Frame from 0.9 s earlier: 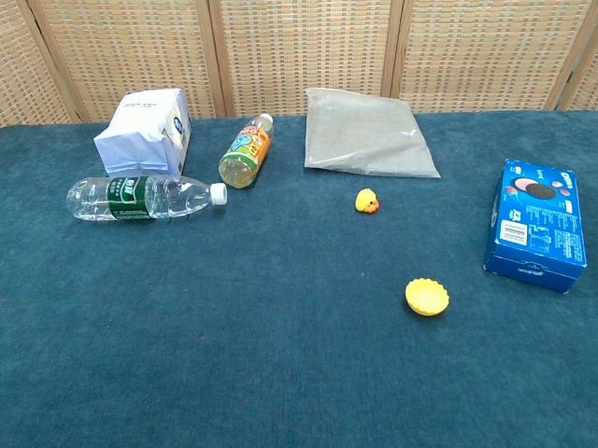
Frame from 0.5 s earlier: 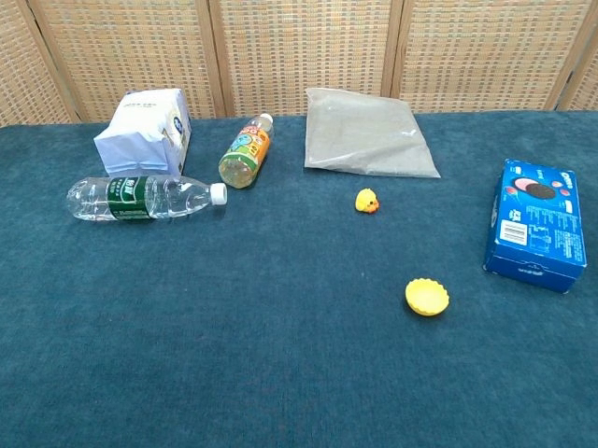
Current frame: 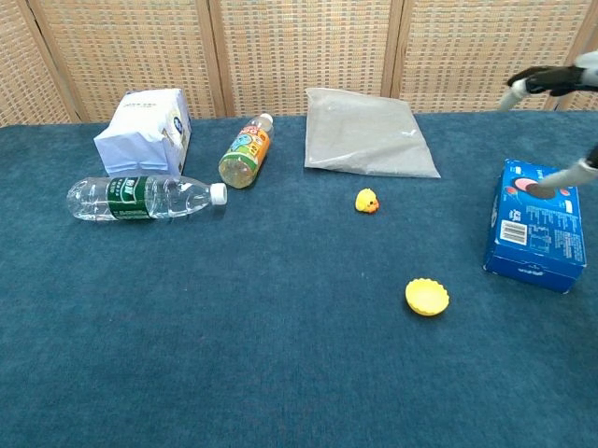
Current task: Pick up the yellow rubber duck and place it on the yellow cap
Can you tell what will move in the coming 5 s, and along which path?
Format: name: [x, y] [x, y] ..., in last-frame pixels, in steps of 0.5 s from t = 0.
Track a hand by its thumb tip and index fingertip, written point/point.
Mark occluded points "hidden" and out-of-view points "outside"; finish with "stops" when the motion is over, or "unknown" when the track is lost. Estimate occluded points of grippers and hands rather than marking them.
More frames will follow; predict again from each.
yellow rubber duck: [366, 201] [366, 201] [366, 201] [366, 201] [364, 200] [359, 191] [401, 210] [435, 254] [434, 281] [432, 284] [429, 291]
robot hand: [540, 184]/[501, 109] [413, 201]/[395, 155] [364, 208]/[356, 178] [365, 210]/[361, 186] [365, 212]/[363, 189] [362, 204]/[360, 180] [408, 227]/[396, 197] [446, 273]/[426, 240] [445, 298]/[424, 268] [443, 300]/[423, 270] [443, 301]/[407, 251]

